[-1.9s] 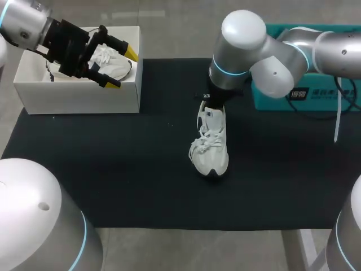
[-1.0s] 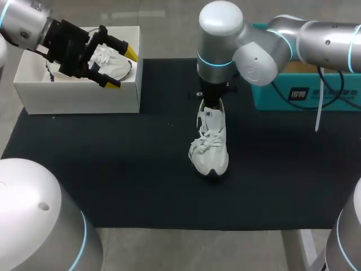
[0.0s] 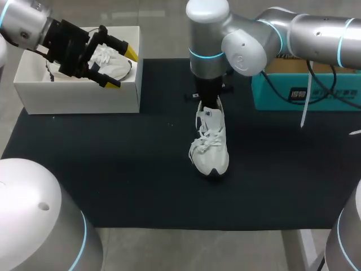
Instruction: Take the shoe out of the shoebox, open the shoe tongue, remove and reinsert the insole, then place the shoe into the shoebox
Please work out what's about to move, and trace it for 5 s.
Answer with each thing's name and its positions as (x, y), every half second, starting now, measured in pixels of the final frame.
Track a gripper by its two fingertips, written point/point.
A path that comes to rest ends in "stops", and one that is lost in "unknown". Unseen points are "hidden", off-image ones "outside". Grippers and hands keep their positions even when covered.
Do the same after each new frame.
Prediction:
right gripper: (210, 122)/(213, 122) (210, 121)/(213, 121) (210, 117)/(213, 117) (212, 111)/(215, 111) (209, 111)/(212, 111) (209, 117)/(212, 117) (208, 121)/(216, 121) (204, 121)/(222, 121) (200, 122)/(226, 120) (196, 121)/(227, 118) (196, 119)/(227, 116)

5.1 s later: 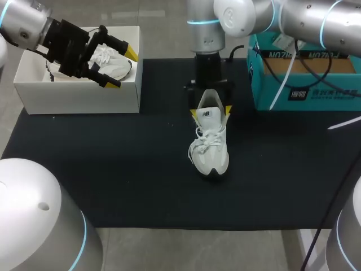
right gripper: (196, 118)/(227, 115) (195, 118)/(226, 115) (193, 123)/(226, 121) (203, 124)/(224, 123) (212, 125)/(222, 124) (216, 124)/(220, 124) (213, 120)/(216, 119) (211, 107)/(213, 106) (201, 92)/(203, 89) (198, 91)/(199, 87) (206, 89)/(207, 82)

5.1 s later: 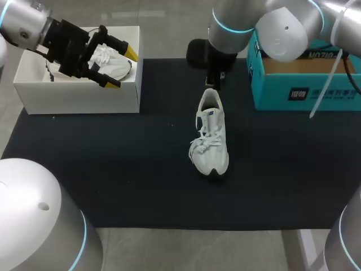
white sneaker: (210, 134) (210, 134) (210, 134) (210, 134) (212, 133) (216, 125) (224, 101) (235, 75) (252, 66) (283, 55) (306, 53)
right gripper: (209, 88)/(210, 81) (213, 97)/(213, 85) (211, 100)/(211, 87) (211, 103)/(211, 92) (211, 104)/(211, 98) (211, 99)/(211, 95) (214, 73)/(214, 68) (221, 42)/(221, 38) (236, 31)/(236, 27) (266, 21)/(265, 17) (289, 19)/(289, 14)

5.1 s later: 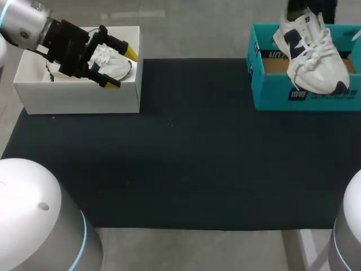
white sneaker: (311, 53) (330, 51) (349, 50) (357, 45) (347, 35) (338, 32) (332, 35) (326, 38) (324, 54) (320, 67) (316, 77)
right gripper: (294, 18)/(293, 14) outside outside outside outside outside outside (360, 35)/(360, 35) (360, 52)/(360, 52) (360, 68)/(360, 68) (355, 78)/(359, 78)

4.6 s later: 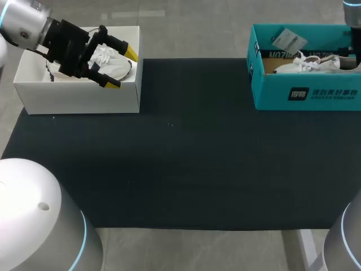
white sneaker: (319, 71) (316, 78) stops
left gripper: (120, 88)/(138, 62) (120, 88)/(138, 62) (120, 88)/(138, 62) (120, 88)/(138, 62) (120, 88)/(138, 62) (118, 87)/(136, 61) (107, 81)/(128, 60) (81, 71)/(109, 60) (77, 69)/(107, 59) (68, 66)/(97, 60) (55, 62)/(83, 59)
right gripper: (358, 72)/(360, 72) (354, 80)/(359, 80) (353, 61)/(360, 61) (345, 40)/(360, 42) (336, 42)/(360, 44) (333, 49)/(360, 52) stops

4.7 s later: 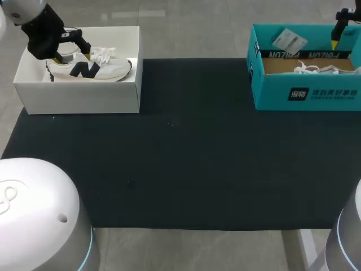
left gripper: (62, 64)/(90, 60) (50, 60)/(78, 58) (38, 55)/(67, 56) (28, 52)/(58, 55) (28, 51)/(57, 53) (29, 50)/(57, 53) (36, 53)/(56, 54) (38, 55)/(51, 56) (41, 60)/(54, 60) (42, 66)/(56, 65) (45, 69)/(57, 66)

